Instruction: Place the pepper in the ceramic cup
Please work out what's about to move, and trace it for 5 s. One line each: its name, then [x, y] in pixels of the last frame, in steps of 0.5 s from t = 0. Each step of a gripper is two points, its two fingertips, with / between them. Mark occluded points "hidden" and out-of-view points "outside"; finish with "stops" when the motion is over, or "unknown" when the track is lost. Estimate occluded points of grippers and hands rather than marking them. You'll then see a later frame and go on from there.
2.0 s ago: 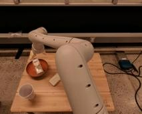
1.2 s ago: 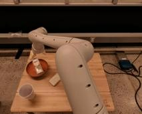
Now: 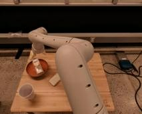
dark red pepper: hidden hidden hidden [84, 81] [84, 81] [84, 81] [84, 81] [84, 81] [85, 82] [81, 80] [76, 77]
robot's right gripper: [31, 61]/[44, 56] [34, 60]/[47, 55] [46, 62]/[58, 56] [59, 64]/[72, 57] [73, 68]/[85, 61] [78, 74]/[90, 67] [79, 79]/[89, 73] [78, 83]/[89, 76] [79, 83]/[87, 78] [83, 81]/[85, 80] [77, 77]/[78, 76]

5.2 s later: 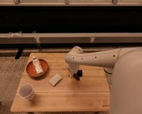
dark red pepper: [74, 75] [59, 72] [45, 72] [44, 74] [43, 75] [39, 76] [30, 80] [22, 84] [20, 87] [22, 90] [25, 92]
robot's right gripper: [72, 75]/[73, 75] [56, 72]/[57, 71] [43, 74]/[43, 73] [40, 76]/[40, 75] [40, 76]/[40, 75] [37, 77]/[37, 76] [27, 82]/[27, 81] [18, 87]/[18, 86] [14, 94]/[16, 87] [10, 102]/[15, 83] [10, 103]/[16, 83]

